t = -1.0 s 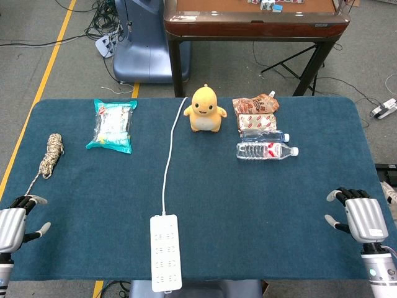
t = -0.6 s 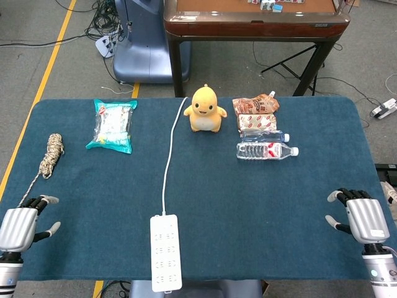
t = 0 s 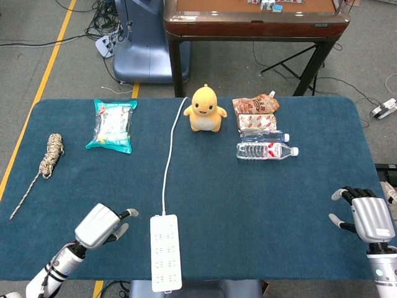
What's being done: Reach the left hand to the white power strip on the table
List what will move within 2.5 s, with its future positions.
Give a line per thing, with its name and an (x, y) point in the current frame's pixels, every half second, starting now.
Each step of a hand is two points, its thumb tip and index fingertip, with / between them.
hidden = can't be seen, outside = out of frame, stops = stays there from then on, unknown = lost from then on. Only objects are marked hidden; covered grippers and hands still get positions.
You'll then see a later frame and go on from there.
left robot hand: (127, 224)/(138, 214) (149, 240)/(163, 230) (153, 240)/(168, 228) (153, 238)/(167, 227) (151, 238)/(166, 227) (150, 235)/(163, 223)

